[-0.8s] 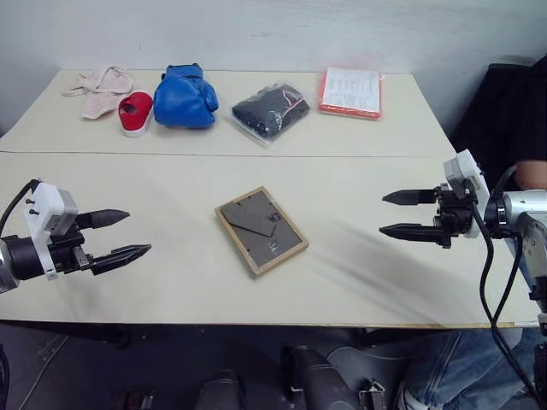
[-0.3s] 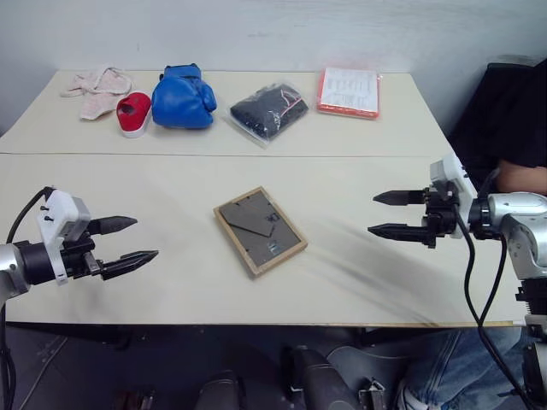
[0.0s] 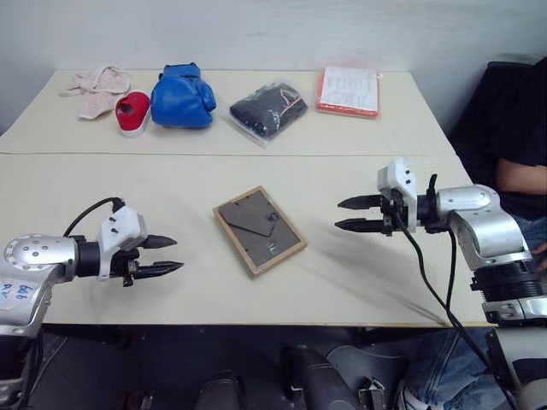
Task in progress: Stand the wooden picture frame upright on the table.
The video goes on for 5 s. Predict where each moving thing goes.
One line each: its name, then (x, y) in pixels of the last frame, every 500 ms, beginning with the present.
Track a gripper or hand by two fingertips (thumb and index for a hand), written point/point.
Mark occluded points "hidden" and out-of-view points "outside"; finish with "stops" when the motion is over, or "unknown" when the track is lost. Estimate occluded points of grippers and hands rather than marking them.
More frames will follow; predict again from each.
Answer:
wooden picture frame: (261, 231) (258, 231) (261, 232) (265, 233) (266, 231) (264, 221) (264, 211) (263, 211) (264, 208) (259, 197) (252, 193)
left gripper: (177, 243)/(184, 264) (216, 228)/(219, 231) (223, 236)/(226, 237) (230, 244)/(234, 243) (251, 252)/(256, 249) (261, 250)/(266, 247) (259, 246)/(263, 242) (255, 245)/(260, 242) (259, 244)/(264, 240) (257, 235)/(262, 232) (191, 200)/(201, 213)
right gripper: (338, 205)/(334, 224) (292, 225)/(291, 228) (294, 235)/(294, 238) (295, 245)/(297, 247) (296, 249)/(298, 252) (306, 243)/(306, 253) (312, 205)/(308, 236) (314, 195)/(310, 236) (305, 177)/(305, 214) (283, 174)/(286, 191) (278, 176)/(279, 189)
human hand: (532, 252)/(537, 270) (528, 250)/(527, 270) (533, 256)/(532, 275) (538, 261)/(537, 280) outside (538, 260)/(535, 278) (536, 256)/(537, 274) outside (530, 255)/(526, 272) (526, 252)/(523, 270) (520, 249)/(524, 262)

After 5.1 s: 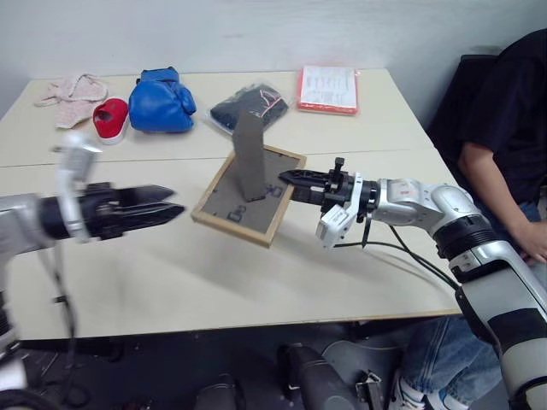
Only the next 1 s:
wooden picture frame: (250, 193) (258, 191) (265, 188)
left gripper: (175, 191)/(185, 208) (175, 193)/(189, 217) (174, 194)/(192, 225)
right gripper: (279, 176)/(279, 190) (284, 193)/(281, 214) (290, 211)/(284, 238)
human hand: (519, 248)/(524, 261) (523, 251)/(524, 266) (527, 254)/(525, 272)

